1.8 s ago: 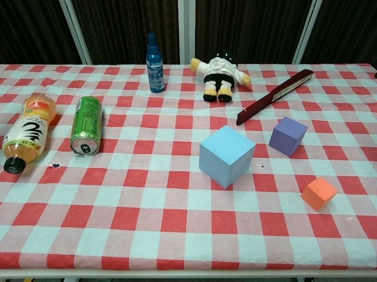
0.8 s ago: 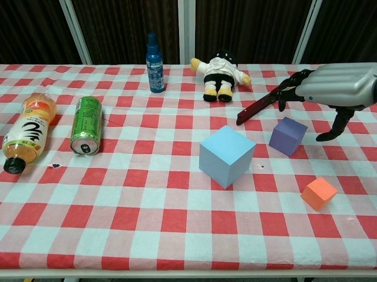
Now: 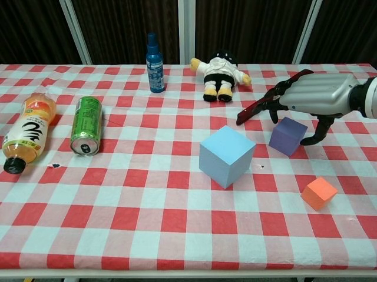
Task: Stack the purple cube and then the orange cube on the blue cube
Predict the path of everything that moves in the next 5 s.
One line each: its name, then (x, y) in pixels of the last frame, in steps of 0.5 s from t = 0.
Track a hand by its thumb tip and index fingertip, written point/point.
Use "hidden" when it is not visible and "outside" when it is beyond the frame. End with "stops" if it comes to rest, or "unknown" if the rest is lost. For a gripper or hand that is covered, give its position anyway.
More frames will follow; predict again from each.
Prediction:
purple cube: (288, 136) (287, 131) (282, 117) (262, 108) (248, 118) (240, 125) (236, 129) (234, 129) (234, 131) stops
robot hand: (302, 143)/(276, 122) (298, 137)/(277, 118) (293, 123)/(272, 102) (276, 115)/(251, 91) (260, 125)/(236, 100) (250, 133)/(229, 106) (245, 137)/(226, 110) (244, 136)/(224, 110) (243, 139)/(224, 112) (248, 143)/(222, 114) (257, 127)/(219, 92)

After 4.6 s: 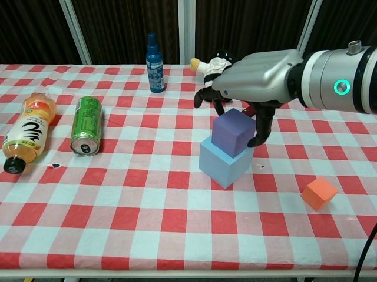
orange cube: (319, 193) (319, 193) (319, 193) (319, 193) (319, 193) (319, 193) (317, 192) (315, 152) (305, 106) (267, 96) (252, 98)
robot hand: (249, 145)/(222, 115) (259, 123)/(218, 86) (362, 152)/(326, 110) (354, 194)/(318, 158) (340, 204)/(308, 173) (332, 203)/(311, 179) (328, 200)/(313, 178) (324, 158)/(312, 136) (314, 112)/(302, 89) (277, 101)/(263, 80) (261, 103)/(247, 83)

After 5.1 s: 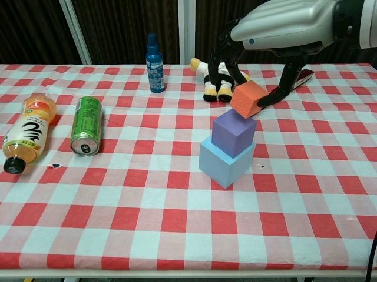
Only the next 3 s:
orange cube: (249, 99) (239, 104) (240, 110) (239, 108) (239, 112) stops
robot hand: (259, 104)/(244, 84) (249, 108)/(234, 88) (249, 113)/(234, 94) (247, 112)/(233, 93) (247, 116)/(232, 97) (277, 94)/(234, 69) outside

